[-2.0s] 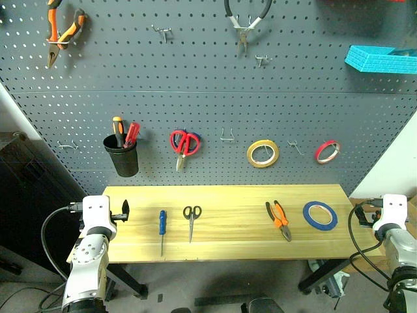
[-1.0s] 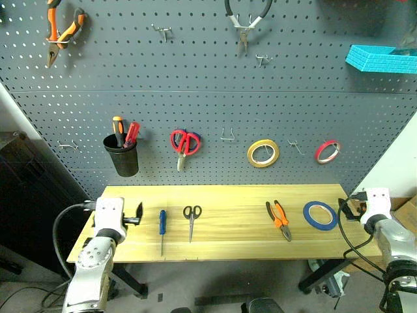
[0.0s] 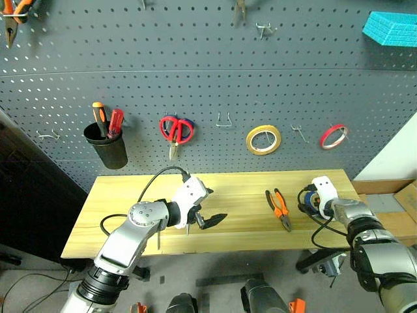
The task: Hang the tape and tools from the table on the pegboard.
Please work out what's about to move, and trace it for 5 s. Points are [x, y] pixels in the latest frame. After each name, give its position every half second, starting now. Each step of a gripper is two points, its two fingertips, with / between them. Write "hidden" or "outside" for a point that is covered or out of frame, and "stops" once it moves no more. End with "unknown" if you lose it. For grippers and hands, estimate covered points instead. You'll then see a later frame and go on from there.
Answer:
blue tape roll: [321, 202] [326, 195] [330, 187] [326, 174] [322, 138] [306, 141] [303, 140] [300, 140] [299, 140] [298, 139] [305, 139]
orange and black pliers: [279, 209] [281, 209] [283, 210] [283, 210] [283, 210] [282, 209] [283, 210] [281, 209] [274, 198] [247, 143] [219, 76]
left gripper: [227, 215]/[214, 191] [229, 215]/[215, 191] [231, 213]/[217, 188] [235, 208]/[220, 182] [234, 202]/[218, 177] [209, 208]/[196, 184] [198, 211]/[186, 187] [198, 212]/[186, 188] [196, 206]/[182, 185] [184, 188]/[164, 171] [180, 171]/[157, 158]
right gripper: [308, 203]/[326, 198] [315, 200]/[325, 196] [318, 192]/[326, 189] [312, 182]/[319, 179] [301, 156]/[314, 152] [282, 183]/[313, 180] [275, 202]/[298, 199] [276, 208]/[288, 206] [271, 200]/[280, 198] [245, 151]/[254, 149] [216, 91]/[227, 87]

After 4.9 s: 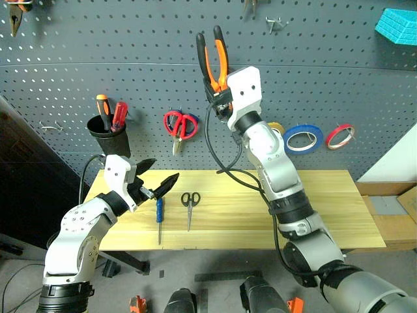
blue tape roll: [302, 139] [317, 140] [319, 140] [319, 139] [314, 137] [311, 136] stops
orange and black pliers: [217, 74] [228, 83] [239, 96] [243, 101] [241, 104] [238, 106] [237, 106] stops
black-handled scissors: [190, 208] [197, 203] [198, 202] [198, 202] [196, 202] [194, 203] [193, 203] [191, 203] [189, 198] [184, 169] [179, 141]
blue screwdriver: [160, 218] [166, 211] [168, 210] [168, 210] [165, 211] [163, 211] [162, 212] stops
left gripper: [179, 173]/[157, 159] [182, 166]/[158, 153] [180, 164]/[156, 151] [182, 168]/[159, 158] [189, 181]/[170, 176] [194, 193]/[182, 192] [193, 197]/[184, 196] [191, 201]/[185, 200] [190, 199]/[185, 198] [184, 171]/[179, 170] [178, 143]/[174, 142]
right gripper: [214, 89]/[225, 85] [226, 96]/[236, 93] [236, 107]/[246, 103] [238, 127]/[249, 121] [230, 167]/[244, 154] [225, 201]/[241, 181] [227, 202]/[242, 183] [228, 204]/[244, 186] [229, 201]/[245, 184] [228, 185]/[246, 167] [227, 168]/[247, 150]

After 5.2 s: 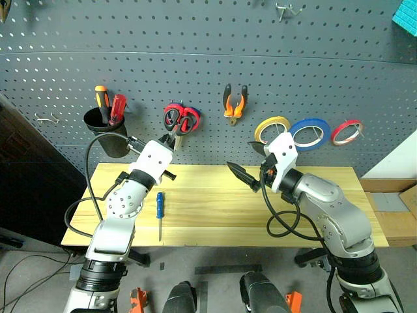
orange and black pliers: [235, 105] [234, 105] [234, 105] [236, 105] [236, 105] [234, 104] [238, 105] stops
black-handled scissors: [177, 129] [177, 127] [180, 126] [181, 126] [180, 126] [179, 127] [182, 127] stops
blue screwdriver: [160, 213] [159, 213] [160, 213] [160, 213] [156, 213] [145, 214] [118, 198] [84, 131] [69, 66] [101, 89] [120, 124]
left gripper: [175, 132]/[171, 130] [180, 138]/[169, 133] [176, 167]/[151, 161] [158, 198]/[132, 196] [156, 202]/[143, 202] [148, 205]/[141, 205] [121, 187]/[113, 186] [88, 119]/[77, 118] [74, 55]/[60, 53] [105, 77]/[91, 76] [124, 96]/[93, 95]
right gripper: [227, 162]/[248, 143] [224, 160]/[245, 141] [218, 172]/[239, 153] [211, 192]/[230, 174] [210, 199]/[227, 180] [209, 202]/[225, 181] [208, 201]/[222, 178] [203, 194]/[217, 168] [198, 183]/[212, 156] [197, 179]/[212, 153] [198, 177]/[214, 151]

